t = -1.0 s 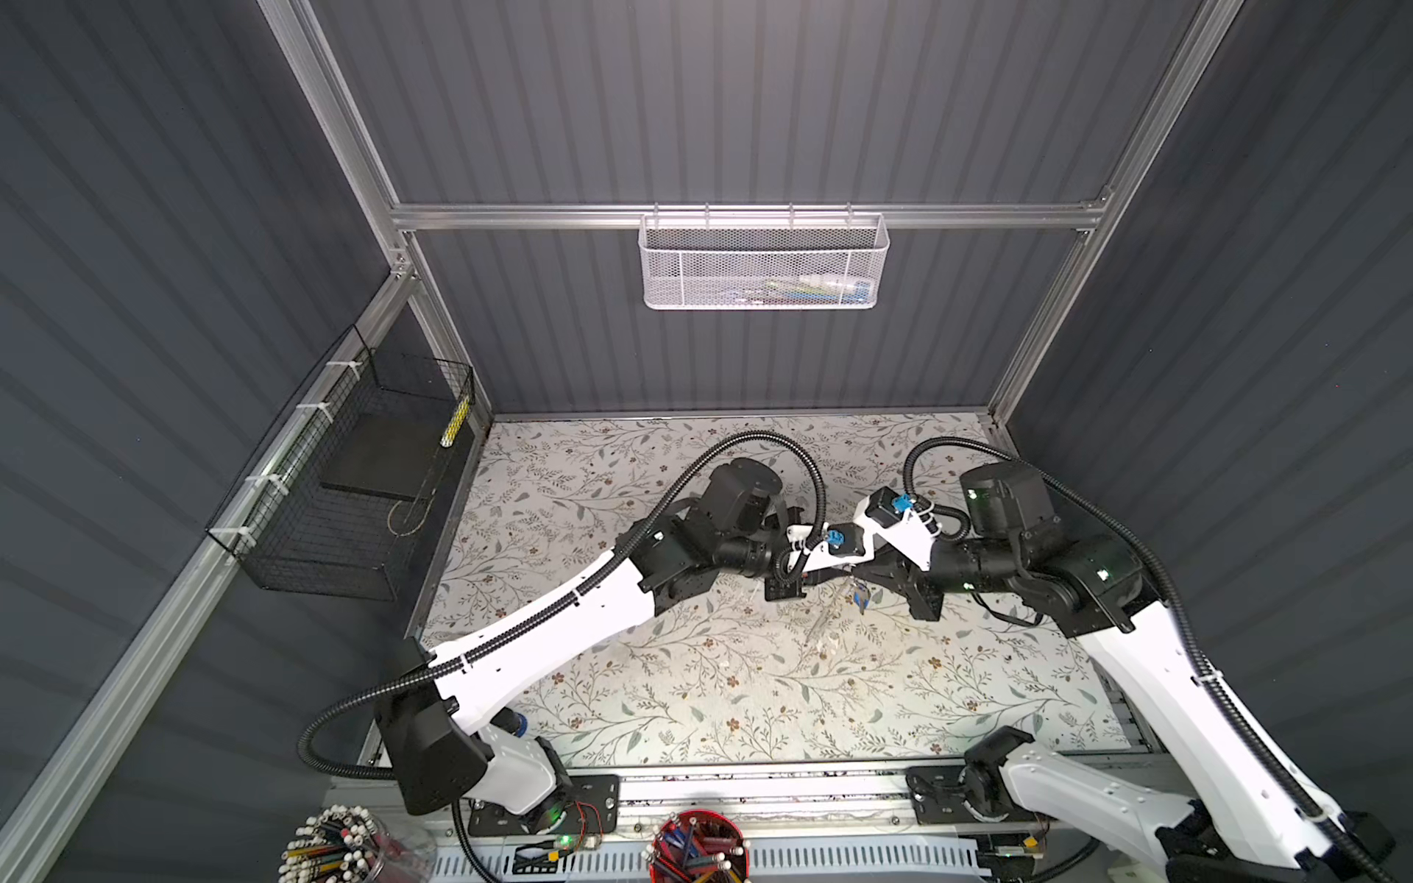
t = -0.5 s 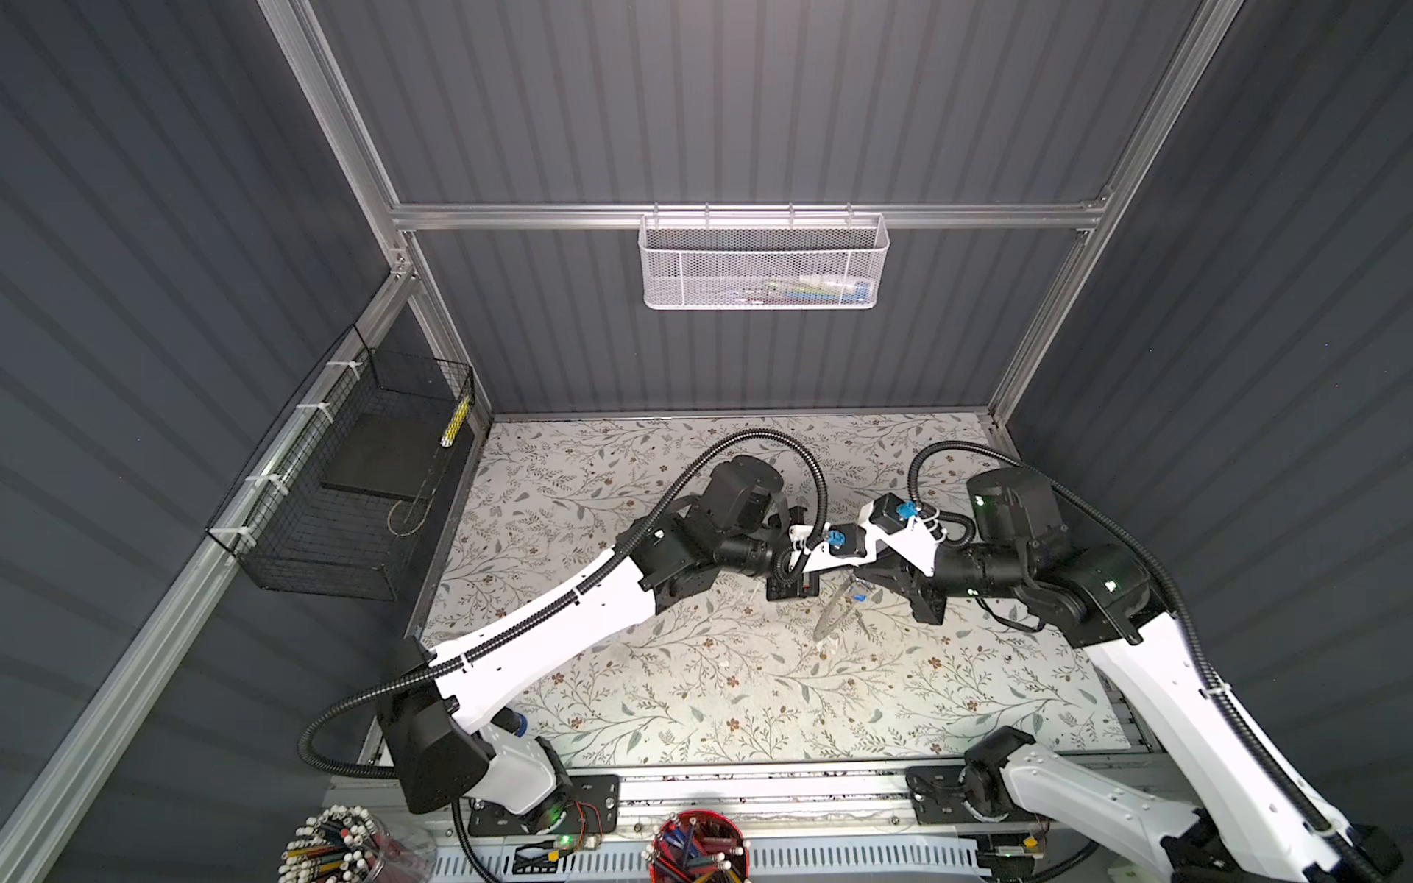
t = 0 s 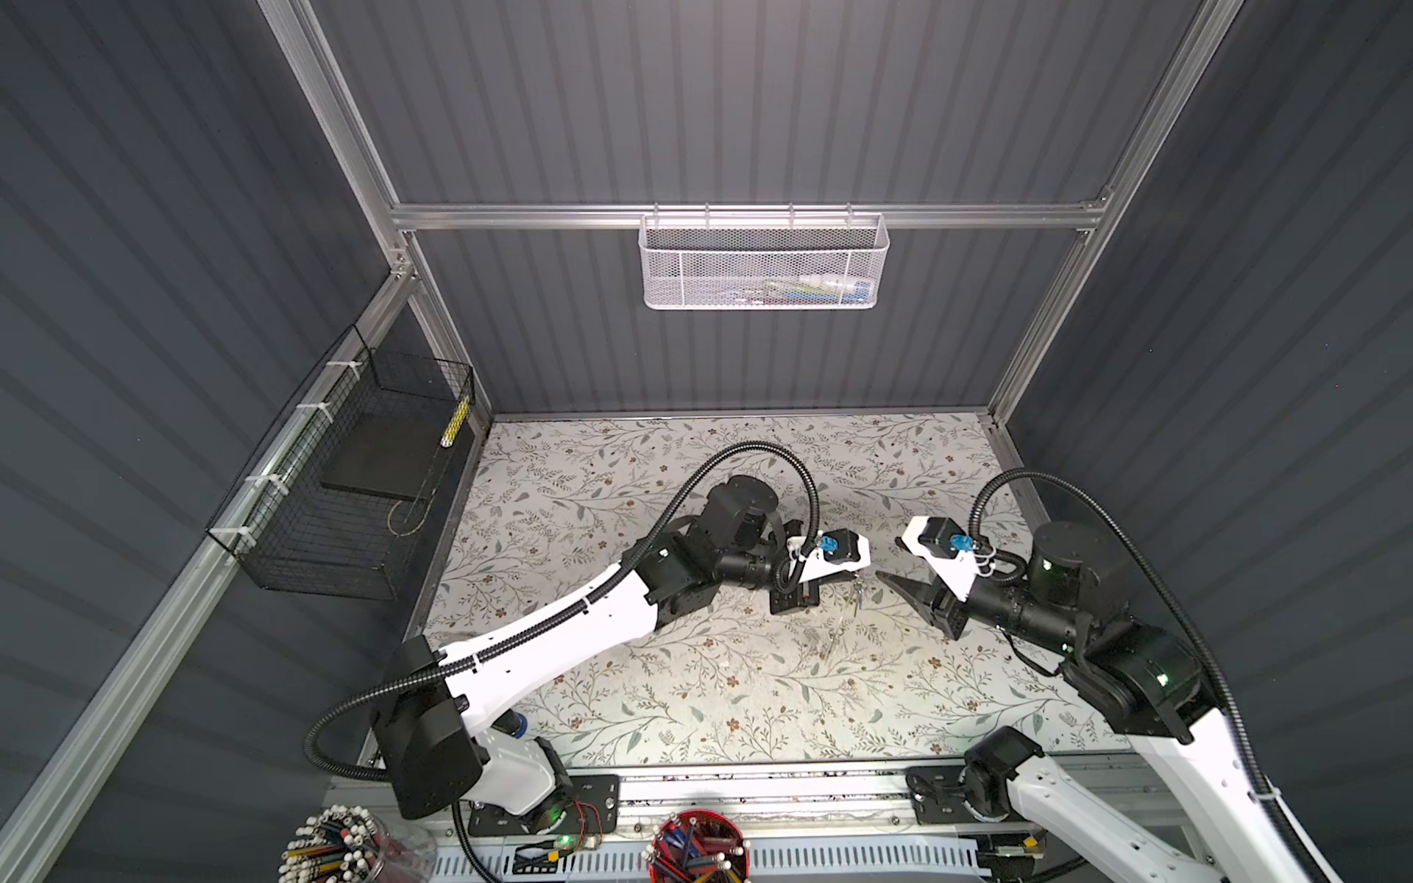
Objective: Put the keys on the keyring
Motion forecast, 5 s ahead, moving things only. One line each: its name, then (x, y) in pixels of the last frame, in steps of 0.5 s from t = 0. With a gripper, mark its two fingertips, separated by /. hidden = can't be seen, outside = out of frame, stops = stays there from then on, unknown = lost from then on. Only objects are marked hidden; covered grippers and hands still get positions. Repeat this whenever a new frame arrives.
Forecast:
large flat metal keyring: (839, 603) (843, 583) (850, 512) (849, 512) (845, 539) (839, 588) stops
robot's left gripper: (853, 576)/(853, 577) (855, 537)/(855, 537) (850, 524)/(851, 524) (850, 520)/(850, 520) (848, 526)/(848, 527) (844, 534)/(844, 534) (844, 541)/(844, 542) stops
robot's right gripper: (877, 572)/(894, 542) (866, 573)/(882, 550) (844, 554)/(852, 539) (842, 547)/(843, 545) (849, 551)/(850, 549) (853, 555)/(854, 553) stops

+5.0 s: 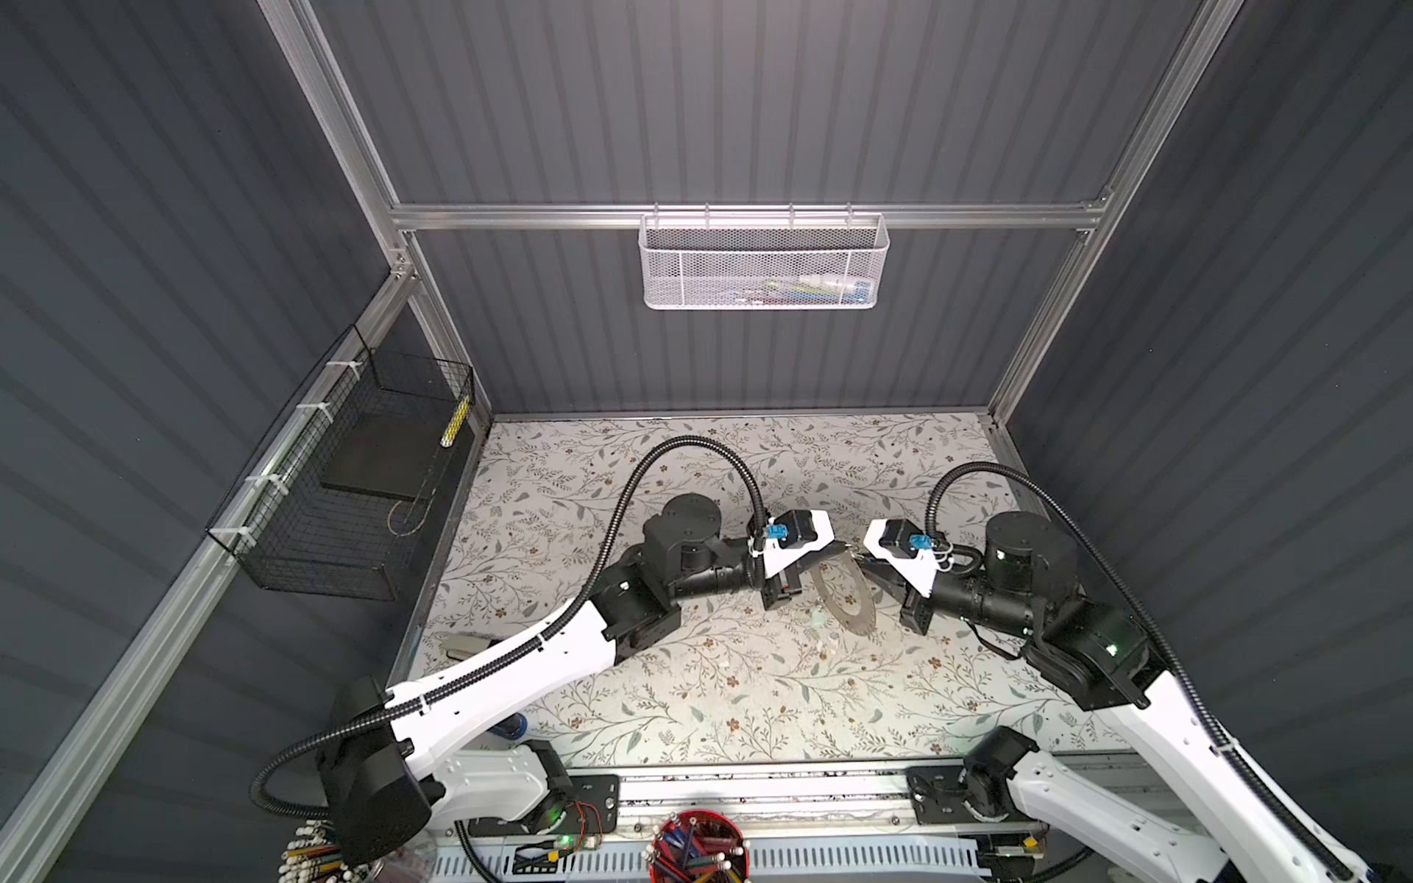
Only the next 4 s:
large flat metal keyring: (846, 594) (832, 588) (814, 593) (771, 566) (767, 578) (787, 593) stops
key with pale green tag: hidden hidden (839, 631) hidden hidden (740, 605) stops
robot's left gripper: (845, 547)/(845, 548) (839, 545)/(840, 546) (766, 499)/(794, 540) (654, 474)/(713, 502) (660, 497)/(715, 524) (659, 496)/(715, 524) (649, 500)/(704, 525) (545, 539)/(600, 535) (550, 551)/(602, 549)
robot's right gripper: (850, 562)/(851, 560) (857, 557)/(858, 555) (834, 565)/(834, 563) (764, 520)/(764, 518) (809, 576)/(809, 574) (841, 602)/(841, 601) (871, 608)/(884, 580) (893, 544)/(940, 527) (917, 515)/(972, 508)

